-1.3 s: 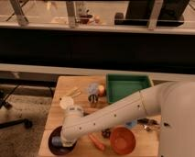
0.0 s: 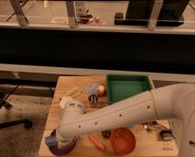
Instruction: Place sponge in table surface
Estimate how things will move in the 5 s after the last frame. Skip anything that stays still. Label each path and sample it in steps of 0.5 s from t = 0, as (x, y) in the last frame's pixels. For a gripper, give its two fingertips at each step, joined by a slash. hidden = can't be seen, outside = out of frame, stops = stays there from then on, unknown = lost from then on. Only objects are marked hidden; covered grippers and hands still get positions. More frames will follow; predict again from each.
blue sponge: (57, 141) (56, 138) (54, 134) (54, 126) (57, 117) (58, 115) (58, 115) (59, 115) (62, 115) (66, 116) (67, 118)
robot's right gripper: (59, 140)/(59, 138) (58, 137)/(58, 135) (56, 133)/(56, 131) (56, 126)/(56, 125) (60, 116)/(60, 114) (61, 114)/(61, 113) (61, 115)/(61, 114) (61, 115)/(61, 114) (64, 114)/(64, 113) (67, 115)/(67, 114) (69, 118)/(69, 117)

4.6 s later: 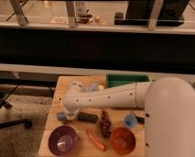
blue sponge: (66, 116) (67, 119) (67, 120) (66, 121) (66, 121) (66, 122) (67, 122) (68, 123) stops
purple bowl: (62, 140) (62, 140) (62, 140) (62, 141) (62, 141) (62, 143) (61, 146) (61, 148) stops
robot's right gripper: (68, 115)/(68, 114) (69, 119)/(69, 117) (69, 121)/(69, 119) (68, 123)/(68, 119) (68, 129)/(67, 113) (68, 131)/(67, 110) (68, 130)/(67, 109) (68, 129)/(66, 108) (68, 125)/(67, 111) (69, 123)/(68, 110) (73, 120)/(72, 107)

